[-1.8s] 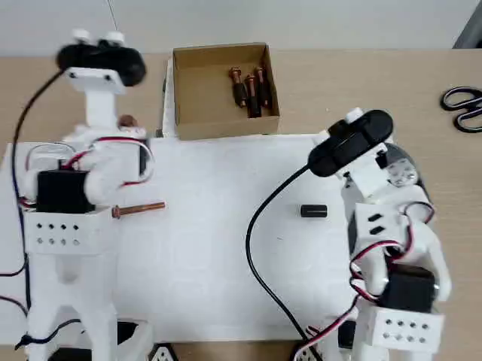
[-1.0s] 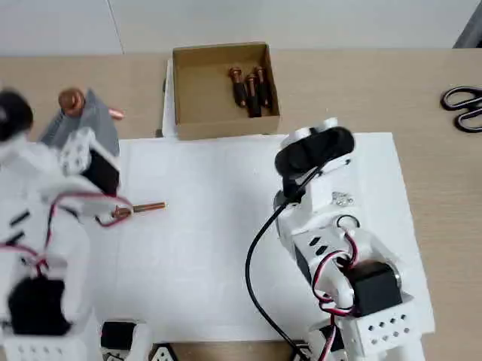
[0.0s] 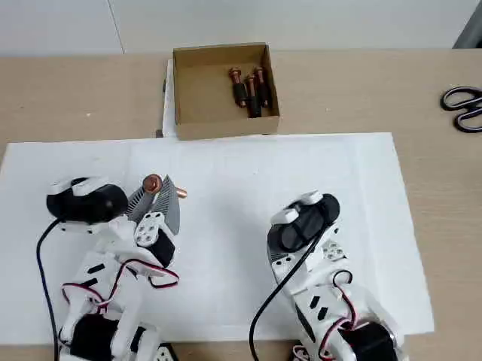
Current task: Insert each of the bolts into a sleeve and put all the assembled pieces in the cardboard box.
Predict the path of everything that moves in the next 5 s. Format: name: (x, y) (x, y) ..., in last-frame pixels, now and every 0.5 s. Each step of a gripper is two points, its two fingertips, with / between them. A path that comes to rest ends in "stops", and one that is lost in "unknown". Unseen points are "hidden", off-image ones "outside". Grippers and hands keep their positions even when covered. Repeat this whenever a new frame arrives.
copper bolt: (165, 188) (197, 191) (217, 203) (216, 211) (214, 211) (213, 216) (214, 218) (218, 222) (221, 226) (225, 229) (228, 230)
black sleeve: hidden (243, 229) (242, 225) (245, 224) (244, 225) (237, 228) (234, 227) (232, 228) (229, 229) (228, 231) (229, 233)
left gripper: (151, 183)/(167, 174) (183, 185)/(202, 178) (204, 195)/(222, 191) (204, 202)/(222, 199) (201, 200)/(220, 198) (201, 205)/(219, 203) (203, 208)/(221, 206) (207, 214)/(224, 214) (212, 220)/(227, 222) (211, 219)/(228, 231) (206, 215)/(228, 241)
right gripper: (271, 234)/(288, 227) (239, 235)/(252, 224) (237, 233)/(251, 221) (240, 230)/(254, 219) (239, 231)/(252, 220) (231, 234)/(244, 221) (228, 233)/(240, 217) (227, 233)/(238, 218) (225, 234)/(235, 218) stops

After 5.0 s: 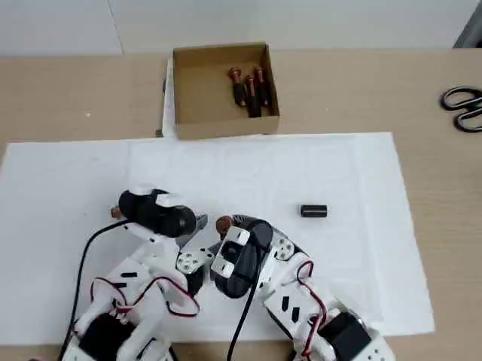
copper bolt: (228, 230) (231, 228) (247, 219) (260, 198) (264, 170) (248, 103) (237, 75) (221, 80) hidden (229, 93) (229, 94)
black sleeve: (229, 233) (232, 232) (248, 223) (261, 202) (267, 175) (250, 105) (239, 76) (221, 80) hidden (229, 96) (230, 96)
left gripper: (206, 215)/(228, 241) (180, 198)/(196, 207) (137, 186)/(146, 187) (110, 187)/(116, 186) (100, 194)/(106, 193) (92, 202)/(98, 201) (86, 204)/(92, 202) (86, 204)/(92, 203) (88, 208)/(94, 207) stops
right gripper: (224, 232)/(234, 216) (226, 231)/(236, 214) (242, 226)/(254, 212) (254, 207)/(269, 196) (256, 179)/(274, 171) (243, 110)/(259, 103) (232, 80)/(247, 74) (216, 84)/(233, 77) (220, 90)/(244, 81) (241, 115)/(264, 107) (269, 132)/(291, 128)

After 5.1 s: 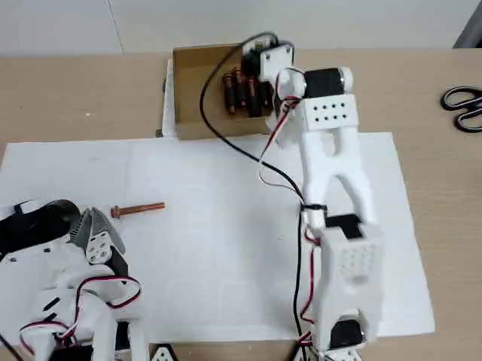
left gripper: (87, 208)/(93, 207) (84, 206)/(90, 205) (81, 205)/(87, 204) (81, 205)/(87, 204) (81, 204)/(86, 204) (81, 204)/(86, 203) (81, 204)/(86, 203) (81, 204)/(86, 203) (86, 203)/(93, 201) (106, 198)/(117, 196) (108, 209)/(120, 200)
right gripper: (275, 135)/(296, 132) (304, 207)/(314, 189) (314, 219)/(318, 196) (313, 220)/(317, 198) (311, 221)/(315, 201) (310, 218)/(314, 203) (310, 217)/(313, 203) (311, 215)/(316, 201) (321, 206)/(330, 194) (333, 212)/(343, 201) (340, 221)/(351, 211)

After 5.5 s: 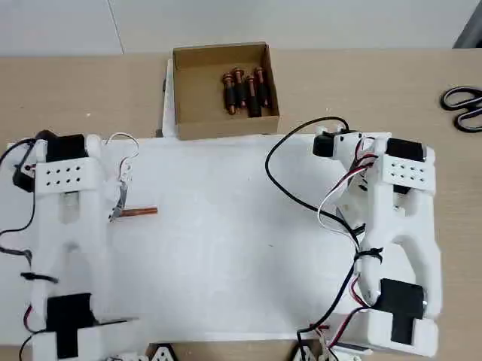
copper bolt: (130, 213) (130, 213) (130, 213) (130, 213) (130, 213) (130, 213) (127, 212) (129, 194) (131, 155) (127, 149) (125, 169)
black sleeve: hidden hidden hidden hidden hidden hidden hidden hidden hidden (359, 223) (343, 216)
left gripper: (109, 220)/(123, 205) (108, 221)/(123, 206) (120, 217)/(130, 204) (121, 217)/(132, 204) (122, 219)/(133, 206) (123, 221)/(132, 209) (123, 216)/(128, 208) (122, 197)/(129, 188) (120, 154)/(129, 146) (118, 150)/(133, 145) (119, 171)/(135, 168)
right gripper: (347, 230)/(359, 220) (347, 232)/(359, 222) (346, 249)/(360, 241) (346, 249)/(360, 241) (346, 249)/(360, 241) (346, 249)/(360, 241) (346, 249)/(360, 241) (347, 250)/(360, 242) (348, 250)/(362, 243) (351, 235)/(367, 230) (334, 219)/(351, 215)

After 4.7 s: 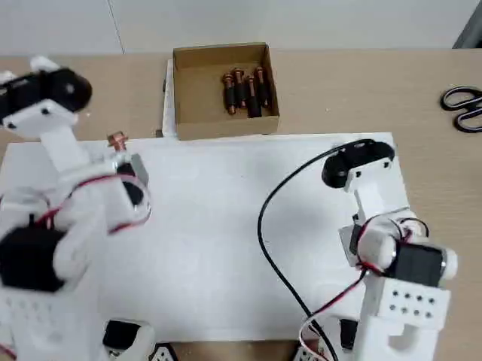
copper bolt: (123, 154) (127, 179) (138, 185) (156, 193) (198, 206) (203, 209) (204, 210) (209, 228) (210, 237) (215, 236) (217, 240)
black sleeve: (359, 223) (331, 211) (291, 221) (251, 232) (218, 238) (219, 237) (219, 237) (218, 237) hidden (215, 240) (215, 244)
left gripper: (116, 158)/(133, 154) (120, 179)/(136, 177) (129, 181)/(144, 178) (144, 186)/(160, 182) (188, 199)/(204, 196) (193, 200)/(209, 199) (196, 201)/(211, 201) (201, 221)/(217, 221) (204, 233)/(219, 231) (194, 223)/(221, 235) (194, 224)/(223, 243)
right gripper: (352, 227)/(368, 223) (322, 214)/(340, 210) (282, 227)/(300, 219) (243, 238)/(259, 226) (209, 243)/(227, 228) stops

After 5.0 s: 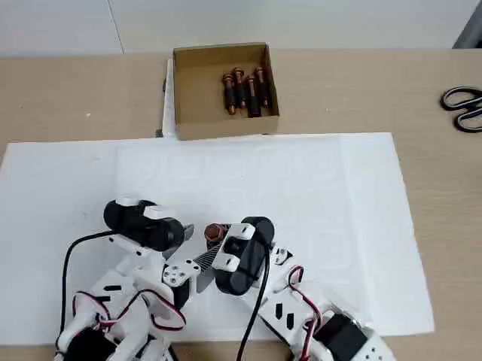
copper bolt: (217, 240) (218, 240) (234, 228) hidden hidden (298, 171) (280, 108) (260, 83) (239, 65) (229, 71) (223, 91)
black sleeve: (215, 244) (218, 244) (233, 232) hidden hidden (299, 176) (286, 122) hidden (230, 56) hidden (221, 98)
left gripper: (194, 224)/(223, 243) (190, 211)/(215, 219) (141, 199)/(148, 200) (139, 218)/(145, 219) (139, 226)/(145, 226) stops
right gripper: (211, 244)/(224, 226) (212, 243)/(223, 225) (227, 236)/(241, 222) (269, 225)/(286, 218) (288, 208)/(306, 203) (288, 178)/(307, 173) (274, 115)/(291, 110) (253, 89)/(269, 85) (232, 72)/(248, 66) (222, 77)/(238, 71) (218, 83)/(240, 76)

